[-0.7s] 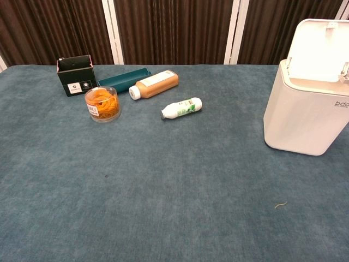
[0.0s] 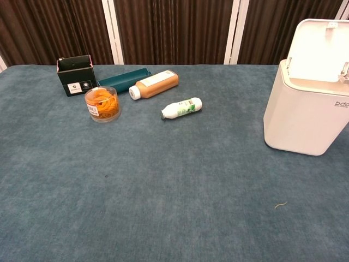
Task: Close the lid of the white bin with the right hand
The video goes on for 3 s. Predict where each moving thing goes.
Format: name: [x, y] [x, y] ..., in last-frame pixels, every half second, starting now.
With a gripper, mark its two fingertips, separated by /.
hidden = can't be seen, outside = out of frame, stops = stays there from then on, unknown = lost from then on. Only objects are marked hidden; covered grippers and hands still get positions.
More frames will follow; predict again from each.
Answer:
white bin lid: [322, 50] [322, 50] [322, 50] [327, 51] [322, 74] stops
right gripper: outside [338, 19]/[335, 0] [326, 37]/[316, 16] [348, 44]/[333, 23] [347, 73]/[348, 68] [344, 81]/[348, 76] outside

